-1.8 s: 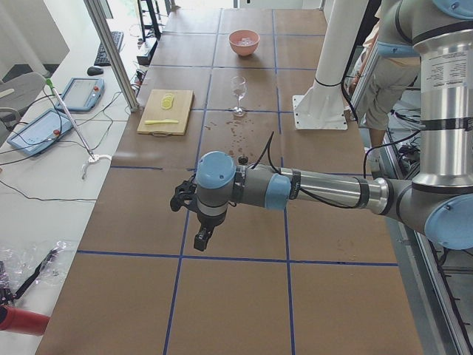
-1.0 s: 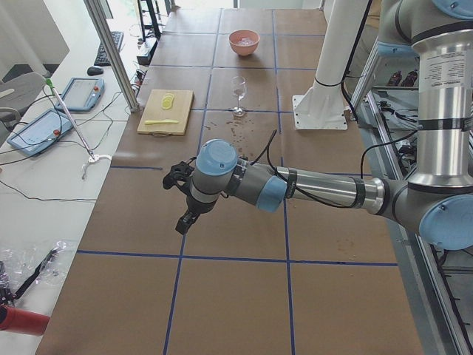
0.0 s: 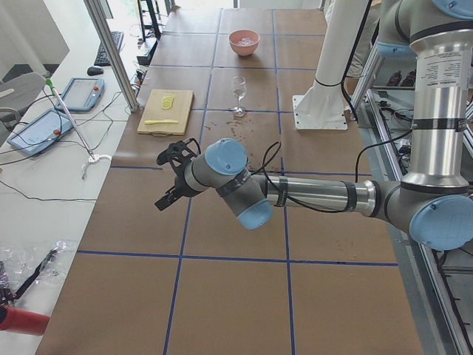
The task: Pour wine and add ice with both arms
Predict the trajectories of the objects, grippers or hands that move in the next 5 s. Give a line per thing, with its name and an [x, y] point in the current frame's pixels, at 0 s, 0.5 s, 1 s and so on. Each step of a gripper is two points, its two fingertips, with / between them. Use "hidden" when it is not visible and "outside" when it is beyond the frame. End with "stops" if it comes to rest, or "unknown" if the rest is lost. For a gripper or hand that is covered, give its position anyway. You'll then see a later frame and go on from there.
robot's left gripper: [160, 203]/[181, 186] [173, 178]/[190, 162] [189, 161]/[204, 145] [203, 158]/[214, 143] [220, 158]/[228, 142] [231, 162]/[238, 146] [236, 168]/[241, 152] [239, 172]/[244, 156] [239, 176]/[244, 162] [239, 174]/[242, 167] [241, 174]/[243, 167]

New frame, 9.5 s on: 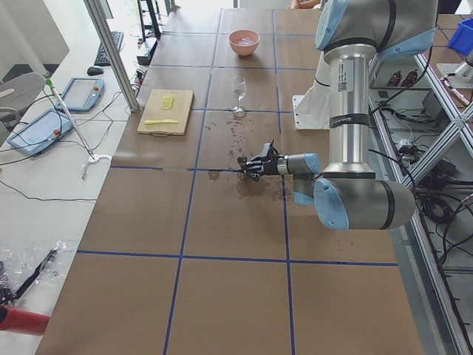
steel jigger: [242, 166] [240, 163] [237, 150] [234, 133] [232, 118] [232, 103] [232, 93] [232, 88] [232, 86] stops
robot's left gripper: [240, 171]/[242, 167] [239, 168]/[240, 164] [234, 155]/[236, 152] [230, 135]/[232, 132] [229, 119]/[231, 118] [228, 104]/[230, 103] [228, 92]/[231, 91] [229, 89]/[232, 89] [229, 88]/[231, 89] [227, 86]/[229, 88] [226, 83]/[227, 86]

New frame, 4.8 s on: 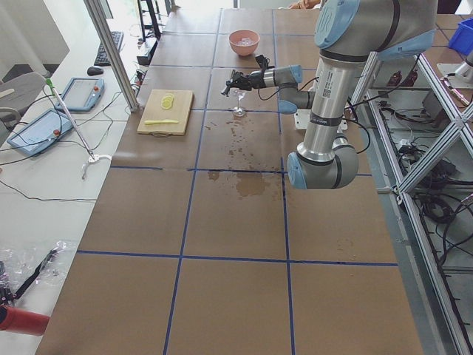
steel jigger: [230, 84] [230, 83] [229, 82] [229, 82] [230, 80] [230, 79] [230, 78] [230, 77] [232, 99] [234, 122] [236, 138]
robot's left gripper: [226, 85]/[228, 87] [225, 82]/[227, 85] [225, 81]/[226, 84] [226, 81]/[227, 84] [227, 79]/[228, 83] [228, 75]/[229, 78] [228, 65]/[229, 68] [228, 75]/[229, 77] [228, 97]/[230, 99] [231, 122]/[233, 123] [238, 138]/[241, 137]

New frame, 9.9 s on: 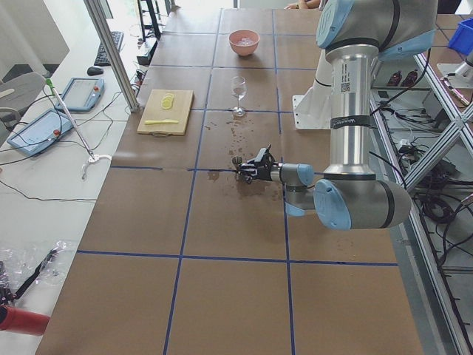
robot's left gripper: [235, 171]/[237, 168] [235, 171]/[237, 167] [233, 175]/[240, 162] [229, 169]/[236, 153] [227, 154]/[235, 139] [196, 149]/[208, 137] [143, 161]/[161, 152] [132, 199]/[152, 184] [161, 246]/[173, 222] [211, 258]/[216, 231] [217, 253]/[223, 227]
robot's right gripper: outside outside outside outside outside outside outside outside outside [239, 10]/[236, 4] [243, 27]/[241, 21]

